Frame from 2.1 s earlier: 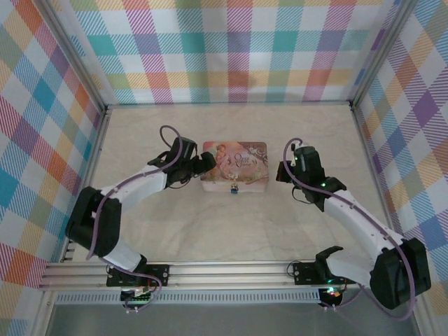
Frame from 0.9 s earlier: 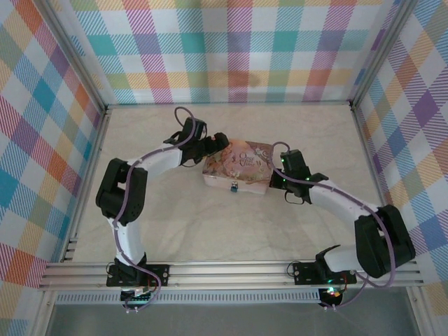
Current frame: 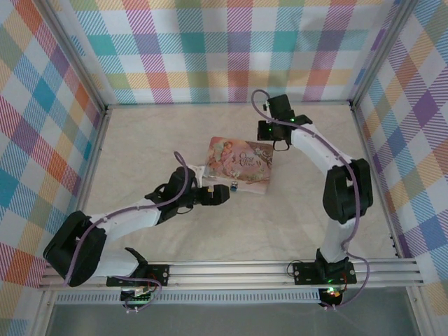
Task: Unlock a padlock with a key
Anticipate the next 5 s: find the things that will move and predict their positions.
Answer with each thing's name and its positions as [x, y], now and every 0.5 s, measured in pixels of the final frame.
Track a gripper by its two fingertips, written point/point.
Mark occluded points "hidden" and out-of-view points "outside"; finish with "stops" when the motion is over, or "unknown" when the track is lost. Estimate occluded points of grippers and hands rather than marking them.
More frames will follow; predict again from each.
small blue padlock with key: [234, 186] [234, 186] [235, 186] [240, 184] [244, 183] [247, 184] [247, 184] [244, 184] hidden hidden hidden
robot's left gripper: [211, 189]/[230, 190] [224, 187]/[242, 195] [233, 186]/[249, 194] [241, 186]/[254, 194] [243, 185]/[256, 192] [245, 185]/[256, 192] [245, 187]/[255, 192] [245, 186]/[257, 190] [226, 181]/[239, 184] [225, 179]/[238, 182] [232, 181]/[242, 185]
robot's right gripper: [264, 129]/[264, 129] [259, 129]/[259, 129] [257, 134]/[257, 134] [255, 133]/[255, 133] [255, 132]/[255, 132] [255, 132]/[255, 132] stops

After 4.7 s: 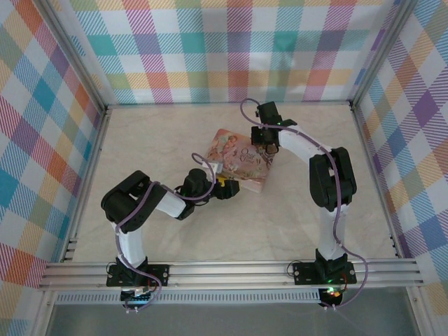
pink illustrated tin box: [240, 161] [242, 162] [243, 162] [244, 163] [247, 164] [251, 165] [248, 164] [245, 163] [243, 162] stops
robot's left gripper: [229, 178]/[241, 182] [234, 182]/[243, 185] [237, 184]/[244, 187] [238, 185]/[246, 188] [242, 186]/[250, 190] [242, 185]/[249, 189] [242, 186]/[250, 189] [243, 185]/[250, 189] [240, 184]/[247, 187] [241, 183]/[248, 186] [237, 184]/[242, 185]
robot's right gripper: [257, 135]/[258, 135] [258, 135]/[258, 135] [258, 135]/[258, 135] [258, 135]/[258, 135] [258, 135]/[258, 135] [264, 134]/[264, 134] [294, 161]/[294, 161] [283, 158]/[283, 158] [282, 158]/[282, 158] [278, 156]/[278, 156] [278, 156]/[278, 156]

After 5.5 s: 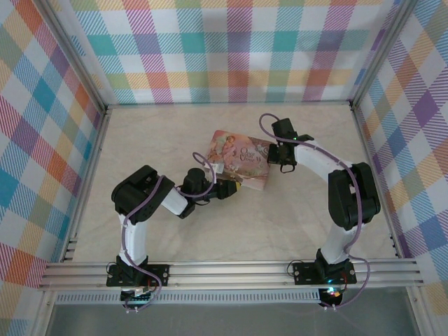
pink illustrated tin box: [239, 160] [239, 160] [238, 159] [236, 158] [235, 158] [239, 158] [245, 158] [256, 160] stops
robot's left gripper: [238, 183]/[241, 183] [237, 181]/[242, 182] [238, 180]/[243, 181] [233, 180]/[237, 180] [232, 179]/[234, 180] [231, 180]/[233, 180] [239, 180]/[240, 180] [249, 182]/[250, 182] [252, 179]/[253, 178] stops
robot's right gripper: [277, 156]/[277, 156] [276, 155]/[276, 155] [275, 155]/[275, 155] [273, 156]/[273, 156] [272, 156]/[273, 156] [277, 156]/[277, 156] [282, 166]/[282, 166] [269, 183]/[269, 183] [264, 193]/[265, 193] [259, 190]/[259, 190] [258, 180]/[258, 180]

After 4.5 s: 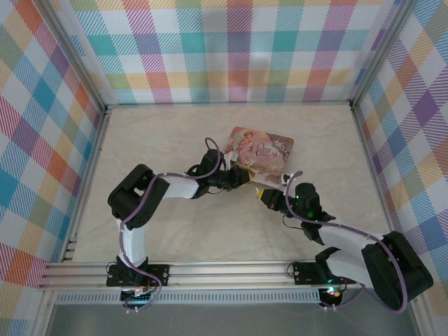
pink illustrated tin box: [258, 158] [258, 157] [257, 153] [256, 152] [256, 151] [256, 151] [256, 151] [255, 150] [252, 149] [251, 149] [256, 152]
robot's left gripper: [253, 178]/[254, 178] [253, 178]/[254, 177] [254, 172]/[255, 172] [250, 172]/[251, 171] [250, 164]/[251, 163] stops
robot's right gripper: [260, 190]/[260, 190] [259, 183]/[259, 183] [258, 181]/[258, 181] [259, 186]/[259, 186] [257, 183]/[258, 183] [259, 178]/[259, 178] [259, 166]/[259, 166] [256, 171]/[256, 171] [255, 171]/[255, 171] [254, 169]/[254, 169] [250, 172]/[250, 172]

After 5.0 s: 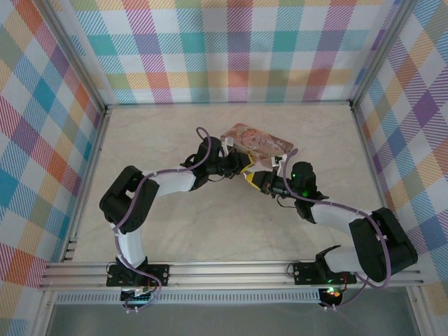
robot's left gripper: [254, 162]/[255, 161] [255, 163]/[256, 162] [255, 164]/[256, 163] [254, 164]/[255, 163] [253, 164]/[254, 163] [249, 175]/[250, 174] [244, 179]/[246, 177] [243, 176]/[243, 175] [242, 176]/[243, 175] [239, 174]/[241, 173] [238, 175]/[239, 173]
robot's right gripper: [248, 175]/[248, 175] [247, 175]/[247, 175] [257, 175]/[257, 175] [258, 177]/[258, 177] [255, 176]/[255, 176] [259, 183]/[259, 183] [260, 186]/[260, 186] [262, 186]/[263, 186] [265, 182]/[265, 183] [266, 181]/[266, 181] [267, 177]/[267, 178]

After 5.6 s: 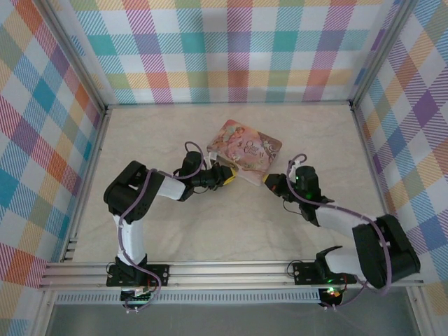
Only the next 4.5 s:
pink illustrated tin box: [244, 153] [248, 151] [253, 149] stops
robot's left gripper: [236, 174]/[237, 173] [248, 163]/[249, 162] [254, 160]/[255, 159] [256, 159]/[256, 158] stops
robot's right gripper: [265, 176]/[265, 176] [268, 182]/[268, 182] [271, 179]/[271, 179] [265, 170]/[265, 170] [259, 166]/[260, 167] [260, 163]/[260, 163] stops

